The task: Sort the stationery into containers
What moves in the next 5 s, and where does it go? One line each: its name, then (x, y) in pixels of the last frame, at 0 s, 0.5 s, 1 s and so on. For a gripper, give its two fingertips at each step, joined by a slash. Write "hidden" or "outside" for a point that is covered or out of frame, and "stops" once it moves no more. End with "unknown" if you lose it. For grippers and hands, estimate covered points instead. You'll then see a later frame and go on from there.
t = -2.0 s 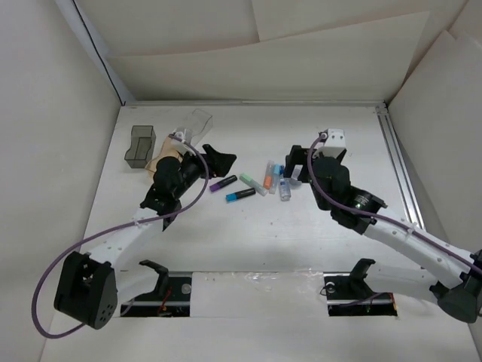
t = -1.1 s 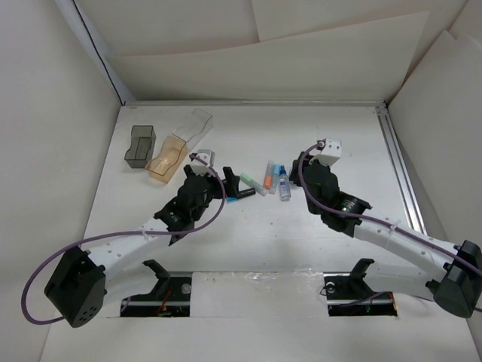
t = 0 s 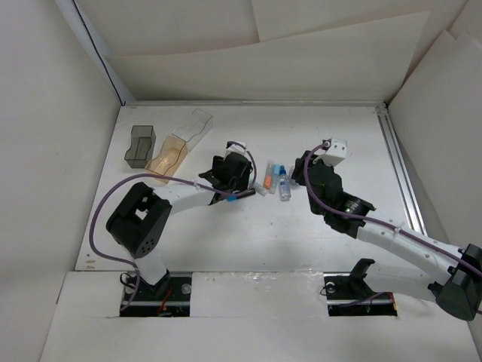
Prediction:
black highlighter with purple cap: hidden hidden hidden (222, 180) (203, 160) (165, 143) (148, 137) hidden hidden hidden (148, 149)
robot's left gripper: (223, 177)/(241, 180) (221, 174)/(235, 177) (225, 178)/(234, 180) (225, 177)/(231, 178) (197, 143)/(203, 141) (146, 120)/(151, 116) (134, 120)/(140, 118) (128, 121)/(134, 120) (126, 125)/(138, 123) (180, 91)/(182, 91) (234, 171)/(242, 173)
robot's right gripper: (298, 159)/(309, 161) (297, 159)/(308, 161) (296, 159)/(308, 161) (296, 159)/(308, 161) (296, 159)/(307, 161) (295, 160)/(306, 161) (294, 160)/(305, 161) (295, 159)/(306, 161) (295, 159)/(307, 160) (307, 158)/(308, 158) (309, 155)/(319, 158)

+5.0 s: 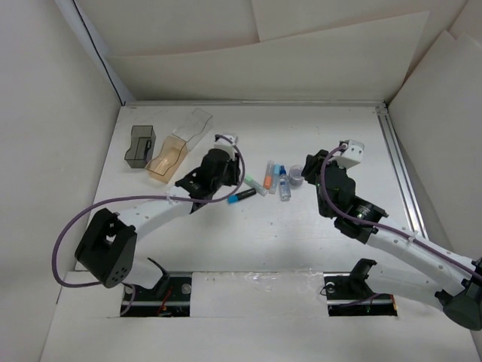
black highlighter with blue cap: (241, 195) hidden hidden hidden (209, 154) hidden hidden hidden hidden (138, 150) (138, 150)
robot's left gripper: (231, 169)/(239, 170) (237, 187)/(252, 192) (241, 192)/(254, 198) (240, 197)/(246, 199) (211, 153)/(217, 151) (143, 124)/(148, 121) (135, 129)/(141, 128) (128, 130)/(138, 129) (132, 129)/(140, 127) (204, 104)/(209, 103) (252, 179)/(264, 179)
robot's right gripper: (309, 155)/(319, 158) (309, 156)/(320, 159) (308, 156)/(319, 159) (307, 156)/(318, 159) (306, 157)/(317, 159) (304, 157)/(315, 160) (303, 157)/(314, 160) (303, 157)/(314, 160) (306, 159)/(310, 159) (303, 163)/(304, 163) (307, 159)/(319, 162)

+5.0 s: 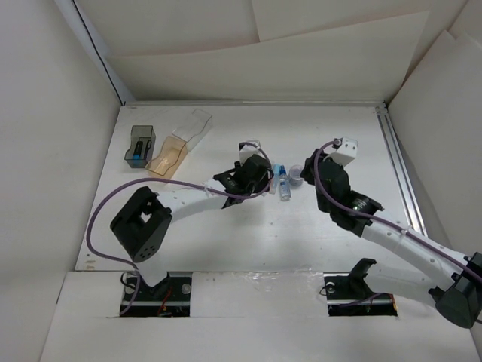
robot's left gripper: (252, 181)/(264, 181) (251, 184)/(263, 182) (247, 184)/(259, 181) (242, 180)/(250, 178) (236, 175)/(246, 174) (246, 175)/(250, 175) (221, 150)/(226, 149) (174, 121)/(179, 120) (165, 127)/(171, 127) (162, 142)/(168, 143) (160, 145)/(167, 146)

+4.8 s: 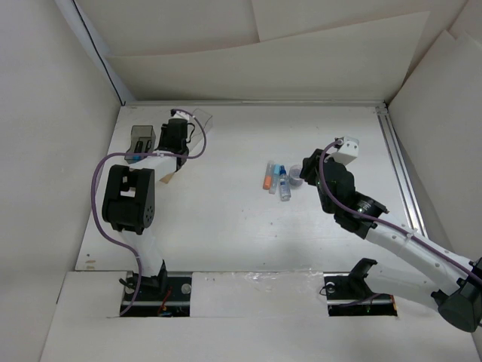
robot's left gripper: (161, 144)/(166, 145) (160, 142)/(171, 144) (204, 113)/(211, 114) (263, 170)/(273, 172) (264, 173)/(272, 174) (266, 171)/(274, 172) (263, 172)/(268, 173) (222, 151)/(228, 151) (187, 140)/(193, 141) (164, 141)/(170, 142) (165, 149)/(170, 150)
robot's right gripper: (305, 159)/(317, 161) (305, 159)/(317, 161) (314, 158)/(316, 159) (321, 157)/(325, 158) (320, 157)/(325, 159) (317, 157)/(323, 159) stops

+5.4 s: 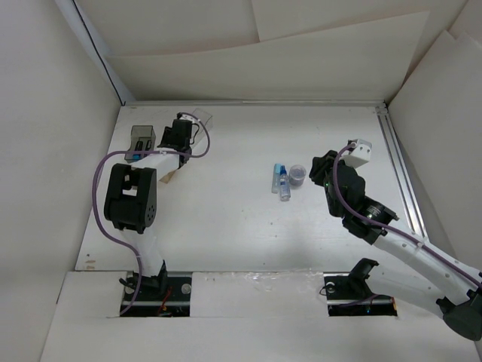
pastel blue highlighter: (276, 178) (276, 178) (276, 178) hidden hidden hidden hidden hidden (172, 155) (166, 156) (167, 156)
robot's left gripper: (162, 150)/(172, 152) (193, 125)/(200, 126) (271, 182)/(278, 184) (272, 180)/(281, 182) (273, 180)/(281, 182) (272, 177)/(281, 180) (260, 179)/(266, 180) (193, 144)/(199, 144) (169, 153)/(174, 153) (162, 155)/(168, 156) (160, 148)/(166, 148)
robot's right gripper: (315, 157)/(322, 159) (319, 158)/(321, 159) (329, 157)/(330, 157) (324, 157)/(328, 159) (322, 157)/(327, 159) (321, 158)/(326, 159) (321, 158)/(326, 159) (318, 158)/(323, 160) stops

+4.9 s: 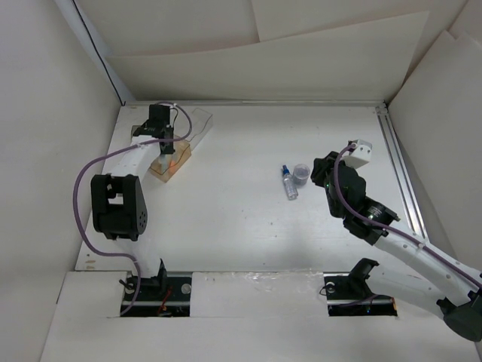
clear bottle with blue cap: (289, 183) (289, 183) (289, 183) (289, 183) (289, 183) hidden hidden (285, 176) (260, 175) (238, 172) (229, 172)
robot's left gripper: (160, 151)/(166, 151) (169, 153)/(175, 153) (165, 158)/(179, 159) (151, 131)/(180, 128) (172, 155)/(200, 152) (187, 166)/(209, 162) (194, 162)/(214, 158) (206, 166)/(223, 163) (212, 171)/(228, 167) (216, 171)/(231, 168) (223, 171)/(233, 168)
robot's right gripper: (316, 159)/(321, 160) (317, 158)/(322, 160) (317, 158)/(322, 160) (317, 159)/(319, 160) (299, 164)/(302, 164) (289, 183)/(303, 184) (287, 190)/(298, 191) (283, 185)/(291, 185) (262, 189)/(270, 187) (239, 187)/(246, 183) (232, 190)/(238, 186)

